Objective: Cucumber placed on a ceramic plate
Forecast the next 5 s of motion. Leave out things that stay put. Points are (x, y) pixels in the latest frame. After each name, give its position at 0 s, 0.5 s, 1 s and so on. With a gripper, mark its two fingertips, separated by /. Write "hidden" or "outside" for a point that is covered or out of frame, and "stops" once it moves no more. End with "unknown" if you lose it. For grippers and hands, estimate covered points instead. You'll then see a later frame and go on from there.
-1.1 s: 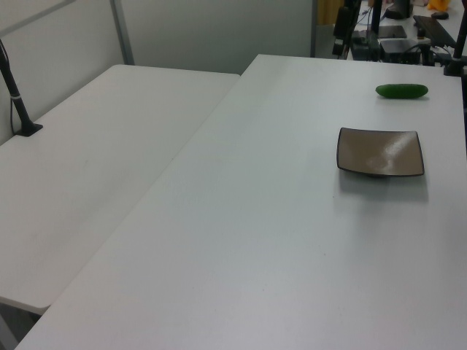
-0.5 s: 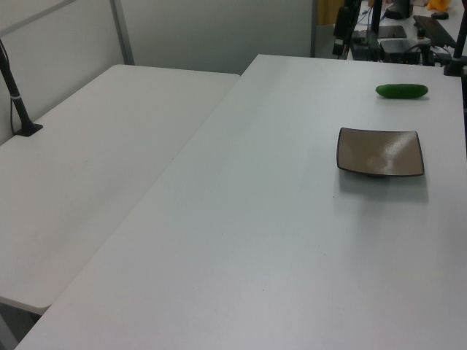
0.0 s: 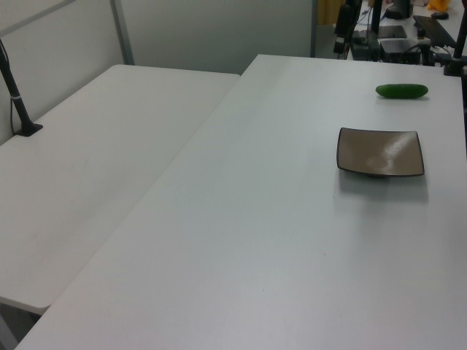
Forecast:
green cucumber: (402, 91) (402, 91) (402, 91) (402, 91) (402, 91) (402, 91) (402, 91) (402, 91) (402, 92) (400, 80) (397, 63)
gripper: (346, 44)/(339, 54) (360, 46)/(362, 57) (371, 38)/(375, 50) (389, 15)/(388, 28) (405, 20)/(402, 35) (411, 51)/(407, 66) (409, 71)/(405, 87) (407, 80)/(403, 95) (405, 91)/(404, 98) (404, 82)/(403, 89) (401, 62)/(401, 68)

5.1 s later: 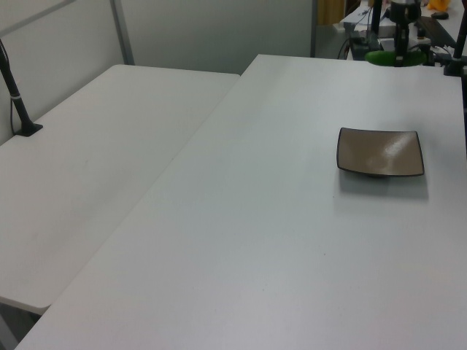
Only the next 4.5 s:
green cucumber: (396, 58) (384, 76) (386, 102) (389, 128) (376, 143) (375, 150) stops
gripper: (398, 61)/(399, 67) (385, 77)/(386, 83) (390, 105)/(391, 111) (392, 133)/(395, 139) (377, 144)/(378, 152) (377, 136)/(379, 151) (361, 92)/(356, 107) (372, 44)/(357, 57) (373, 29)/(363, 39) (356, 31)/(349, 41)

